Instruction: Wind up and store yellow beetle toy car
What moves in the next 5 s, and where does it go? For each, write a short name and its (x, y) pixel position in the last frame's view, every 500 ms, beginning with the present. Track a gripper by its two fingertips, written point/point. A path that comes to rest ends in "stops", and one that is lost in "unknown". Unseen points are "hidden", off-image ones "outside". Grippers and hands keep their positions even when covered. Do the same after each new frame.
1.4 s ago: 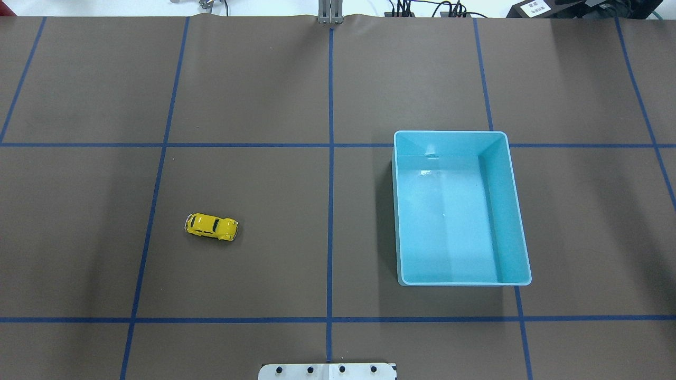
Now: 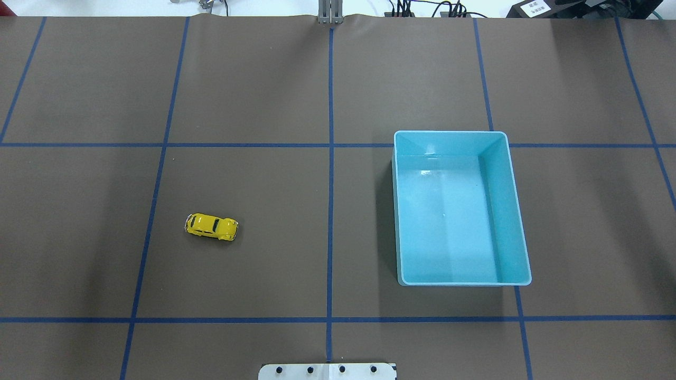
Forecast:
robot's left gripper: outside outside (81, 109)/(107, 136) (168, 139)/(188, 172) (214, 182)/(219, 223) (232, 215)/(225, 257) (232, 222)/(223, 262) (233, 209)/(226, 248) stops

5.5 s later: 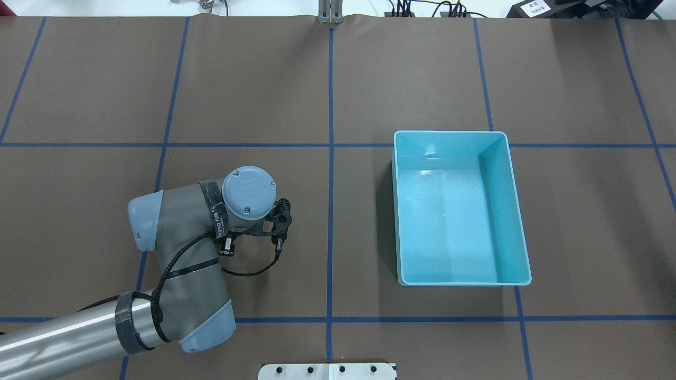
yellow beetle toy car: hidden hidden (190, 195) (179, 191) (169, 187) (165, 185) (167, 184) (169, 184) (169, 184) (168, 185) (164, 185)
robot's left gripper: (231, 215)/(226, 243) (229, 212)/(226, 233) (205, 185)/(204, 206) (194, 180)/(192, 201) (184, 178)/(181, 198) (181, 177)/(178, 197) (184, 175)/(181, 195) (187, 176)/(183, 195) (187, 175)/(184, 194) (185, 176)/(182, 195) (181, 176)/(177, 196)

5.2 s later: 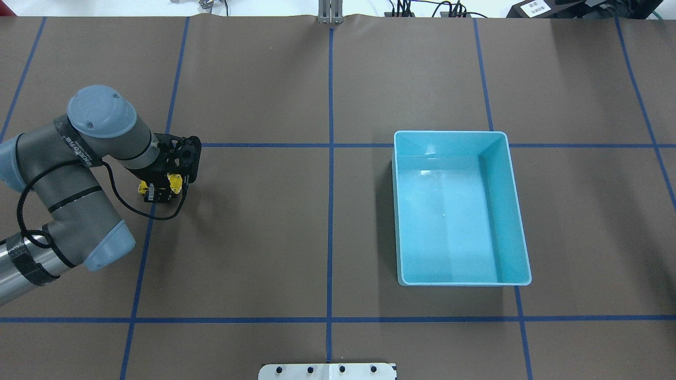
yellow beetle toy car: (162, 185) (154, 186) (143, 187) (134, 188) (126, 188) (119, 189) (111, 190) (103, 191) (96, 191) (88, 192) (83, 193)
robot's left gripper: (179, 177)/(175, 196) (172, 177)/(168, 196) (162, 178)/(158, 197) (155, 180)/(150, 199) (146, 181)/(141, 200) (140, 180)/(135, 199) (134, 181)/(129, 201) (126, 183)/(122, 202) (117, 183)/(112, 203) (110, 184)/(105, 203) (104, 186)/(99, 205)

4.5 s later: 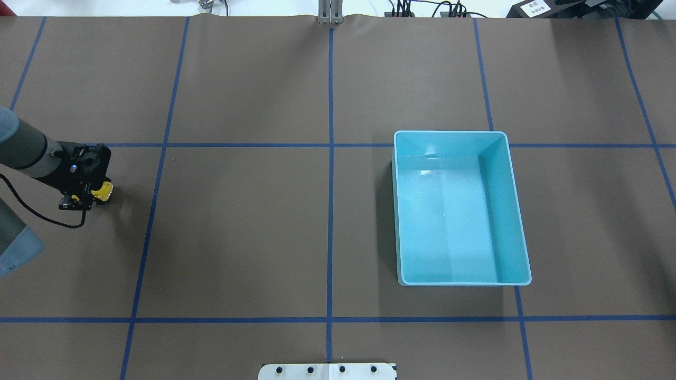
yellow beetle toy car: (89, 192) (84, 193) (79, 193) (88, 194) (114, 197) (140, 199) (247, 212) (302, 219) (347, 224) stops
robot's left gripper: (111, 184)/(105, 203) (105, 186)/(99, 205) (99, 185)/(93, 205) (98, 185)/(92, 205) (97, 185)/(91, 205) (95, 175)/(84, 210) (95, 175)/(84, 210) (69, 156)/(62, 192) outside/(25, 161) outside outside
robot's right gripper: outside outside outside outside outside outside outside outside outside (597, 102)/(645, 93) (433, 156)/(474, 136)

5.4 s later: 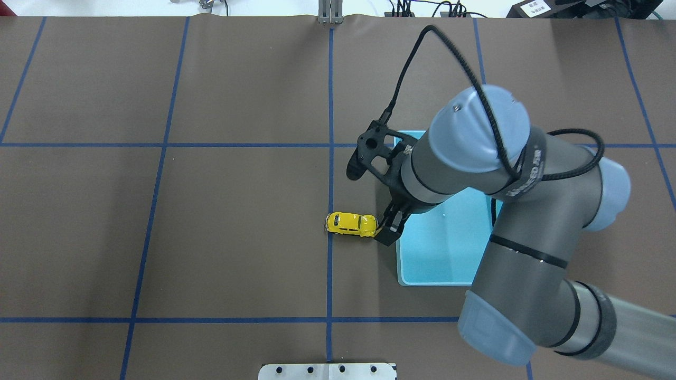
yellow beetle toy car: (352, 225) (352, 225) (352, 225) (352, 225) (352, 225) (351, 226) (326, 210) (355, 138) (427, 162) (448, 188) (443, 201)
robot's right gripper: (381, 228)/(402, 187) (365, 233)/(370, 190) (358, 238)/(361, 197) (349, 241)/(354, 202) (343, 242)/(349, 205) (343, 236)/(346, 214) (308, 222)/(311, 201) (344, 153)/(346, 129) (443, 173)/(440, 149) (442, 197)/(439, 176) (439, 210)/(436, 190)

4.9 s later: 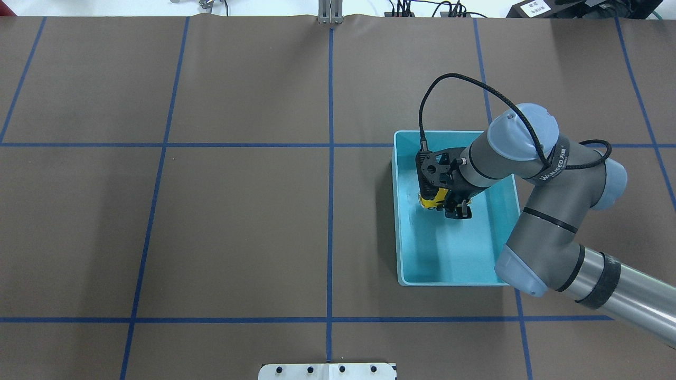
robot's right gripper: (439, 208)/(436, 188) (438, 215)/(435, 189) (437, 203)/(436, 163) (500, 109)/(523, 75) outside outside outside outside stops

